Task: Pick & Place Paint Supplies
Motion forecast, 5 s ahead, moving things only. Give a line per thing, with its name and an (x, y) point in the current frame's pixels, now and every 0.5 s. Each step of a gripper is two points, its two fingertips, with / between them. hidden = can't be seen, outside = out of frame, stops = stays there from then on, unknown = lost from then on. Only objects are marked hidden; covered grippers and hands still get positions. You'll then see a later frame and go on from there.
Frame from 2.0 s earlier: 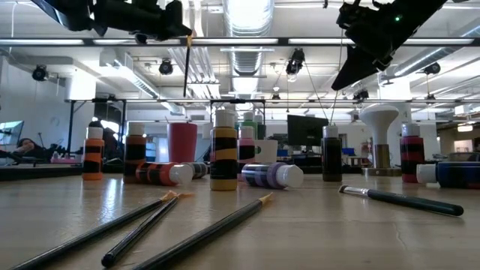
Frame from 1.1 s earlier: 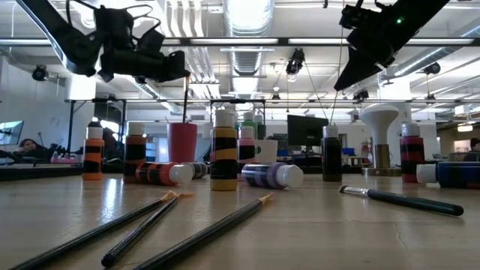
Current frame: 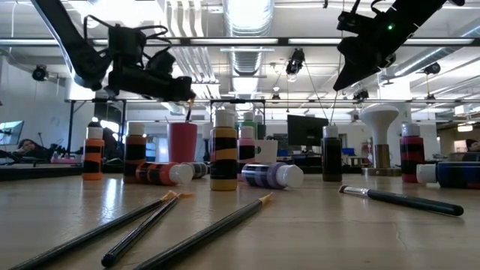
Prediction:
thin paintbrush with orange bristles: (185, 127) (184, 133) (182, 139) stops
robot's left gripper: (194, 95)/(194, 95) (195, 103)/(195, 103) (195, 112)/(195, 112) (193, 114)/(196, 115) (187, 86)/(193, 86) (179, 55)/(181, 51) (166, 50)/(169, 45) (130, 74)/(133, 72) (94, 93)/(100, 92) (79, 111)/(88, 112) (82, 118)/(95, 120)
robot's right gripper: (335, 89)/(339, 88) (334, 89)/(339, 87) (335, 89)/(339, 88) (335, 89)/(338, 88) (334, 90)/(339, 87) (334, 89)/(340, 87) (331, 86)/(336, 85) (328, 84)/(332, 83) stops

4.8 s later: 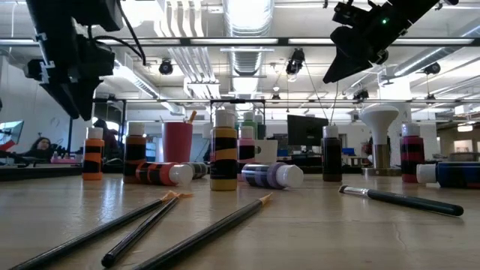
orange paint bottle: (93, 154) (93, 154) (93, 154) (92, 154) (92, 154) (92, 154) (98, 148) (131, 126) (177, 119) (223, 111) hidden
robot's left gripper: (75, 116)/(87, 118) (85, 123)/(98, 126) (89, 133)/(100, 138) (87, 139)/(98, 144) (86, 141)/(96, 145) (88, 138)/(98, 141) (92, 137)/(98, 139) (135, 100)/(140, 98) (202, 53)/(207, 48) (224, 90)/(229, 88) (224, 112)/(229, 112)
robot's right gripper: (325, 82)/(331, 81) (325, 82)/(330, 81) (325, 83)/(332, 82) (326, 83)/(332, 82) (327, 83)/(331, 82) (326, 83)/(332, 82) (326, 83)/(332, 82) (327, 83)/(331, 82) (326, 83)/(332, 82) (328, 87)/(334, 86) (333, 99)/(339, 97)

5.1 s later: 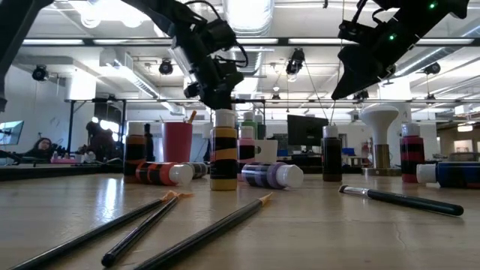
robot's left gripper: (224, 116)/(229, 116) (223, 130)/(229, 131) (224, 138)/(229, 138) (223, 132)/(233, 132) (218, 86)/(227, 85) (201, 27)/(211, 24) (183, 38)/(191, 31) (166, 68)/(171, 58) (167, 58)/(167, 44) (167, 59)/(168, 45) (168, 64)/(169, 50)
robot's right gripper: (333, 99)/(339, 97) (333, 99)/(339, 97) (335, 100)/(339, 99) (334, 101)/(339, 99) (333, 101)/(340, 99) (328, 96)/(335, 95) (310, 77)/(315, 79) (302, 57)/(306, 60) (336, 71)/(339, 77) (330, 77)/(331, 87) (337, 86)/(341, 95)

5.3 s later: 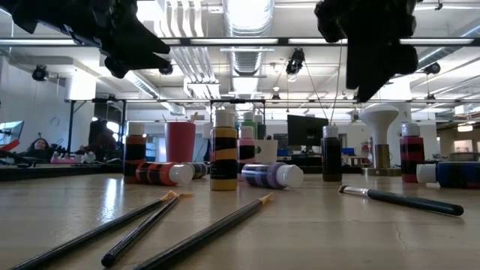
black brush with silver ferrule: (402, 200) (402, 200) (404, 200) (411, 200) (419, 199) (382, 125) (319, 23) (284, 11) hidden hidden hidden
robot's left gripper: (168, 64)/(169, 51) (168, 70)/(170, 56) (168, 71)/(170, 57) (168, 71)/(170, 57) (168, 71)/(170, 57) (170, 67)/(172, 53) (198, 32)/(195, 10) (206, 15)/outside outside outside outside
robot's right gripper: (348, 93)/(358, 104) (329, 158)/(343, 165) (329, 190)/(343, 192) (338, 193)/(348, 194) (349, 195)/(351, 195) (348, 125)/(348, 125) (285, 9)/(285, 9) outside outside outside outside

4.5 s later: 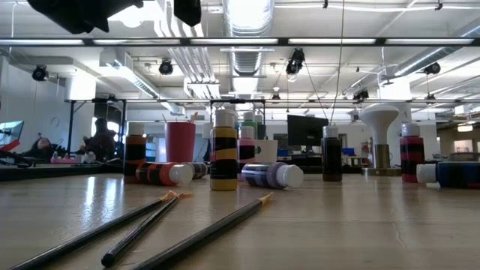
black brush with silver ferrule: hidden hidden hidden hidden (241, 0) (223, 20) (205, 54) (189, 83) (187, 106) (185, 126) (183, 140)
robot's left gripper: outside outside outside outside outside outside (210, 28)/(211, 28) (193, 62)/(194, 61) (189, 82)/(189, 82) (191, 108)/(192, 107) (190, 115)/(194, 114)
robot's right gripper: outside outside outside outside outside outside (334, 26)/(340, 27) (344, 38)/(353, 40) stops

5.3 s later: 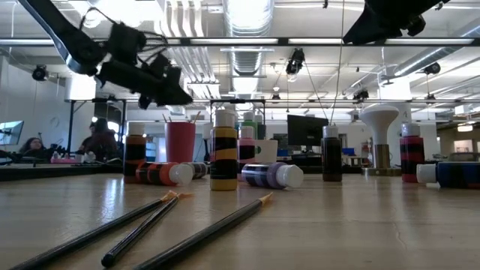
robot's left gripper: (188, 103)/(192, 100) (189, 53)/(188, 46) (177, 32)/(175, 24) (172, 40)/(170, 31) (172, 44)/(169, 35) (170, 52)/(168, 43) (169, 54)/(168, 46) stops
robot's right gripper: (345, 41)/(353, 43) (343, 36)/(350, 38) (340, 21)/(345, 23) outside (383, 44)/(386, 49) outside outside outside outside outside outside

